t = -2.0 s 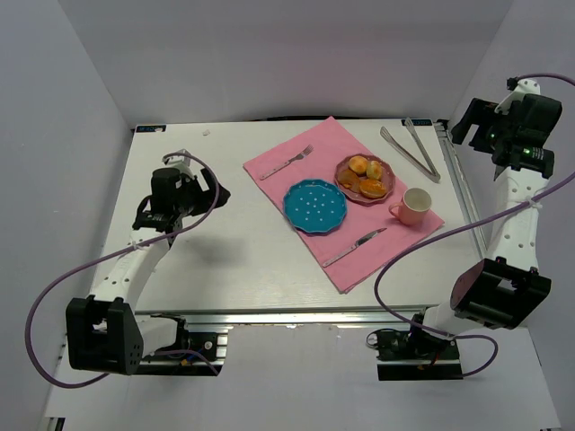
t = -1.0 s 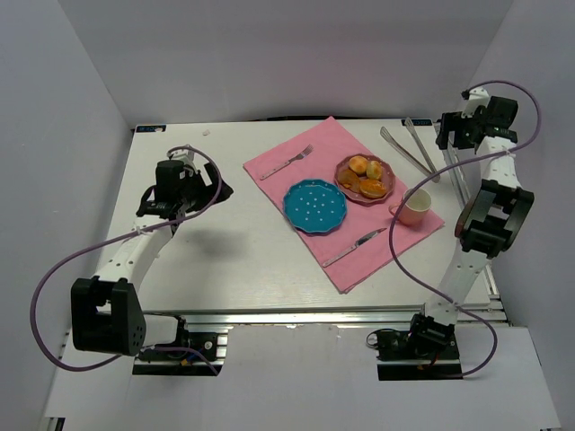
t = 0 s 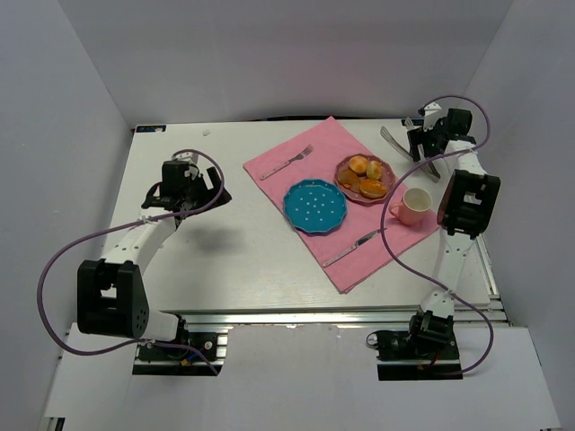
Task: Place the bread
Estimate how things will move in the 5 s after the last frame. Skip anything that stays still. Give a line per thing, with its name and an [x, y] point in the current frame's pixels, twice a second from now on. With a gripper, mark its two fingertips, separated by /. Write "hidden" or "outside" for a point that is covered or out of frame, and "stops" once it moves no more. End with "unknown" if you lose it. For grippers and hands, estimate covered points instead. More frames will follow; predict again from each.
metal tongs: [413, 151] [413, 151] [416, 151] [419, 143] [396, 121] [392, 169] [385, 176] [380, 175] [379, 177] [382, 172] [366, 168]
round bread roll: [375, 170] [375, 170] [375, 170] [375, 170] [375, 170] [375, 170] [375, 170] [375, 170] [375, 170] [377, 163] [357, 155]
robot's left gripper: [205, 205]/[230, 196] [206, 207]/[231, 198] [206, 207]/[231, 199] [204, 204]/[229, 195] [198, 209]/[224, 202] [196, 213]/[222, 206] stops
robot's right gripper: [411, 153]/[433, 144] [408, 159]/[428, 151] [412, 159]/[422, 155] [425, 138]/[434, 137] [391, 127]/[401, 126] [388, 176]/[400, 177] [382, 185]/[397, 185] [378, 182]/[394, 182] [377, 184]/[391, 184] [381, 180]/[389, 180] [374, 170]/[381, 169]

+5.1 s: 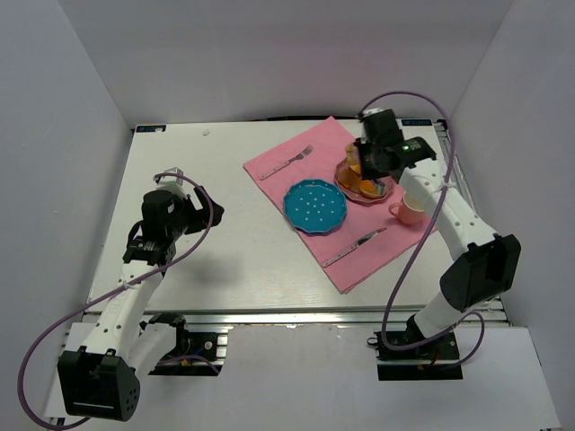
metal tongs: [364, 167] [322, 191] [312, 198] [311, 198] [318, 190] [367, 180] [372, 175] [370, 173] [368, 168] [369, 165] [369, 161]
round bread roll: [354, 154] [314, 184] hidden hidden [300, 199] stops
round bread roll: [358, 164] hidden [358, 164] [358, 164] hidden [358, 164] [358, 164] [358, 164] [358, 164] [359, 161] [359, 151]
robot's right gripper: [363, 174]/[371, 172] [323, 204]/[329, 200] [314, 208]/[326, 200] [306, 212]/[322, 201] [315, 196]/[333, 187] [367, 189]/[387, 188] [372, 180]/[390, 176] [370, 180]/[387, 176] [367, 174]/[383, 171] [368, 175]/[380, 173] [370, 161]/[382, 158]

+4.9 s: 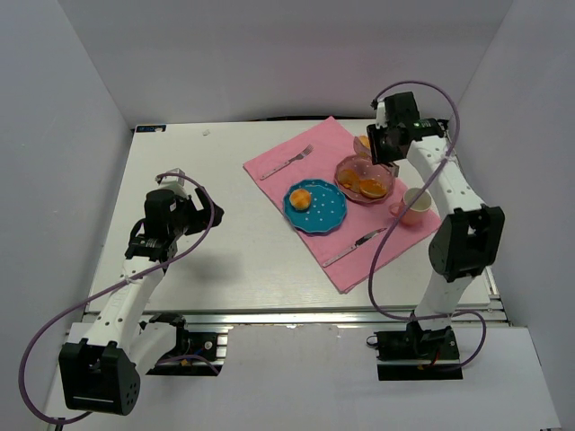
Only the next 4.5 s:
metal tongs: [374, 155] [342, 195] [339, 204] [338, 204] [365, 154] [407, 120] [413, 145] [409, 152] stops
round bread roll: [364, 145] [327, 187] [323, 197] stops
robot's left gripper: [196, 217]/[222, 209] [196, 217]/[222, 209] [196, 217]/[222, 209] [196, 217]/[222, 210] [196, 217]/[222, 210] [195, 221]/[222, 213] [199, 229]/[225, 221] [199, 233]/[225, 224] [196, 226]/[223, 218] [180, 214]/[208, 205]
robot's right gripper: [372, 161]/[384, 159] [341, 204]/[352, 200] [338, 212]/[351, 207] [337, 212]/[354, 206] [349, 172]/[368, 165] [405, 126]/[421, 119] [409, 153]/[422, 148] [406, 155]/[425, 149] [421, 117]/[449, 116] [390, 195]/[414, 198]

